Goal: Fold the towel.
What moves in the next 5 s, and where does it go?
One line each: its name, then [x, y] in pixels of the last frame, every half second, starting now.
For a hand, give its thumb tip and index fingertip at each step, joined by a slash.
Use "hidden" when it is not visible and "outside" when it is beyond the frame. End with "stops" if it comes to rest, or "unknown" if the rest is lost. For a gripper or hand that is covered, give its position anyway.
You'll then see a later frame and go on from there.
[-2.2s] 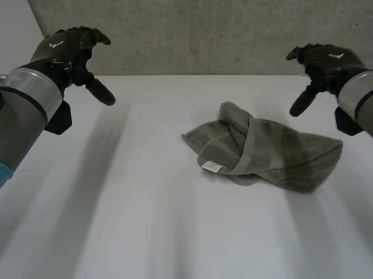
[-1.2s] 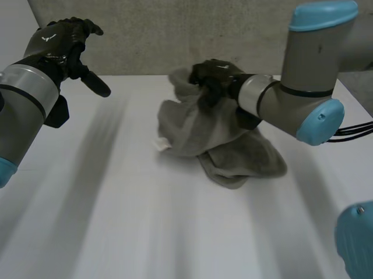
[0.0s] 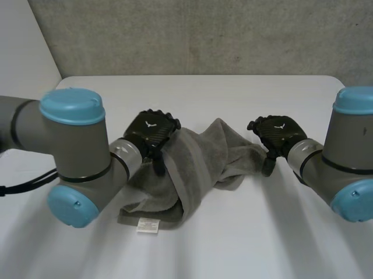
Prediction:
gray towel: [185, 171] [182, 166] [191, 84] [188, 136] [186, 165] [186, 165] [187, 165] [184, 165] [169, 178] [164, 182] [163, 179]
left hand: [161, 173]/[178, 127] [152, 139]/[160, 124] [136, 45]/[143, 30] [126, 106]/[142, 70] [133, 143]/[151, 97] [163, 148]/[174, 106] [173, 162]/[183, 133] [160, 139]/[167, 123] [131, 162]/[140, 140] [130, 172]/[142, 148] [122, 175]/[133, 154]
right hand: [266, 174]/[249, 128] [255, 161]/[243, 148] [261, 58]/[251, 40] [267, 109]/[250, 74] [266, 140]/[247, 95] [255, 145]/[241, 97] [248, 164]/[233, 121] [250, 173]/[233, 129] [241, 200]/[218, 157] [226, 222]/[208, 179] [235, 192]/[223, 172]

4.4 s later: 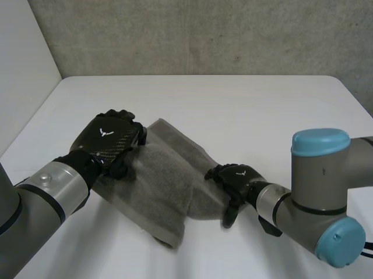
gray towel: [164, 182] [163, 182] [166, 165] [184, 164] [224, 105] [228, 134] [234, 140] [241, 146] [242, 156] [244, 164] [244, 168]
left hand: [131, 171]/[143, 145] [128, 178]/[139, 156] [96, 162]/[108, 143] [102, 148]/[109, 137] [72, 30]/[79, 26] [118, 115]/[124, 90] [147, 139]/[160, 96] [198, 155]/[212, 110] [190, 147]/[200, 97] [168, 158]/[175, 109] [145, 170]/[152, 120]
right hand: [226, 226]/[206, 177] [226, 206]/[214, 186] [273, 134]/[261, 116] [279, 119]/[264, 105] [277, 20]/[266, 3] [249, 94]/[237, 79] [272, 117]/[256, 91] [289, 130]/[273, 111] [278, 169]/[252, 122] [257, 156]/[242, 103] [231, 164]/[222, 127]

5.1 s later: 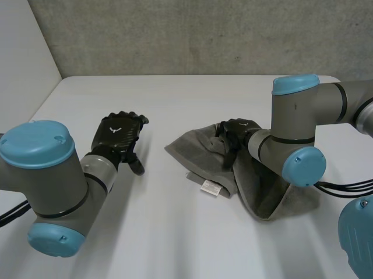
gray towel: [244, 169] [219, 184] [223, 191] [227, 189] [226, 188] [225, 176] [199, 173] [198, 180] [203, 177] [206, 176] [207, 176]
left hand: [141, 172]/[147, 122] [130, 166]/[135, 115] [138, 180]/[148, 131] [159, 185]/[174, 141] [176, 185]/[194, 149] [166, 168]/[176, 149] [120, 166]/[128, 152] [120, 181]/[138, 140] [129, 176]/[143, 144] [131, 174]/[141, 152] [131, 177]/[137, 159]
right hand: [226, 167]/[217, 134] [202, 170]/[186, 149] [222, 188]/[195, 138] [268, 224]/[238, 172] [294, 253]/[263, 198] [300, 178]/[285, 155] [292, 155]/[280, 141] [286, 166]/[271, 150] [300, 152]/[288, 136] [306, 143]/[294, 127] [303, 142]/[290, 126]

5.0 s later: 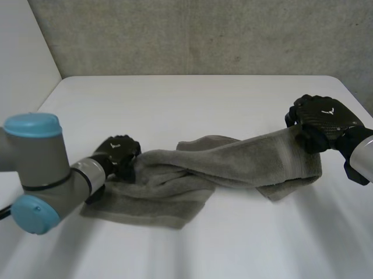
gray towel: [207, 176] [204, 64] [206, 98] [210, 156] [218, 166] [214, 163] [205, 148] [197, 133] [194, 111] [192, 110] [194, 134]
left hand: [131, 177]/[137, 159] [76, 6]/[90, 0] [99, 83]/[110, 68] [103, 147]/[112, 132] [110, 175]/[118, 160] [90, 167]/[95, 154] [72, 133]/[78, 119] [54, 99]/[61, 83] [59, 64]/[66, 49] [69, 76]/[77, 61] [71, 109]/[80, 95]
right hand: [303, 142]/[290, 126] outside [318, 45]/[307, 26] [312, 122]/[299, 101] [330, 136]/[319, 118] [332, 131]/[322, 113] [338, 110]/[328, 93] [345, 90]/[335, 73] [338, 45]/[327, 26] [323, 56]/[311, 37] [330, 94]/[319, 78]

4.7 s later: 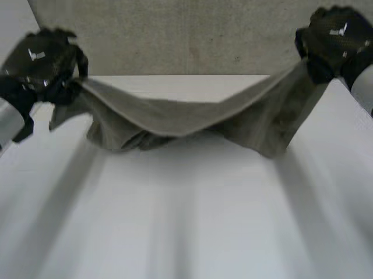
gray towel: [191, 116] [196, 146] [198, 159] [197, 162] [196, 164] [194, 168] [192, 171] [196, 173] [203, 174] [211, 174] [210, 172]
left hand: [75, 93]/[83, 77] [68, 120]/[78, 106] [72, 133]/[81, 120] [82, 136]/[91, 123] [93, 139]/[101, 126] [94, 141]/[104, 118] [96, 143]/[107, 109] [98, 147]/[109, 107] [100, 152]/[110, 109] [102, 157]/[111, 112] [98, 153]/[107, 107]
right hand: [315, 75]/[303, 57] [341, 107]/[330, 93] [340, 124]/[329, 109] [320, 130]/[309, 114] [300, 136]/[290, 118] [299, 142]/[287, 112] [299, 148]/[283, 106] [310, 153]/[294, 112] [329, 158]/[315, 126] [348, 163]/[335, 140] [250, 143]/[229, 116]

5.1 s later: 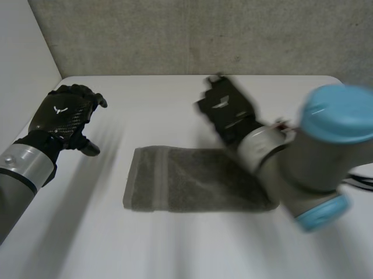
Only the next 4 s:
gray towel: [210, 171] [195, 178] [195, 178] [208, 180] [222, 182] [208, 188] [204, 192] stops
left hand: [97, 152]/[105, 106] [97, 152]/[105, 106] [141, 155]/[154, 106] [142, 160]/[154, 112] [143, 165]/[153, 118] [139, 164]/[148, 117] [146, 149]/[155, 101] [158, 166]/[165, 120] [169, 192]/[174, 148]
right hand: [224, 137]/[201, 109] [152, 183]/[129, 154] [251, 187]/[226, 137] [272, 181]/[250, 141] [292, 174]/[275, 144] [204, 218]/[180, 190] [217, 205]/[182, 154] [226, 203]/[196, 151] [228, 208]/[205, 161]

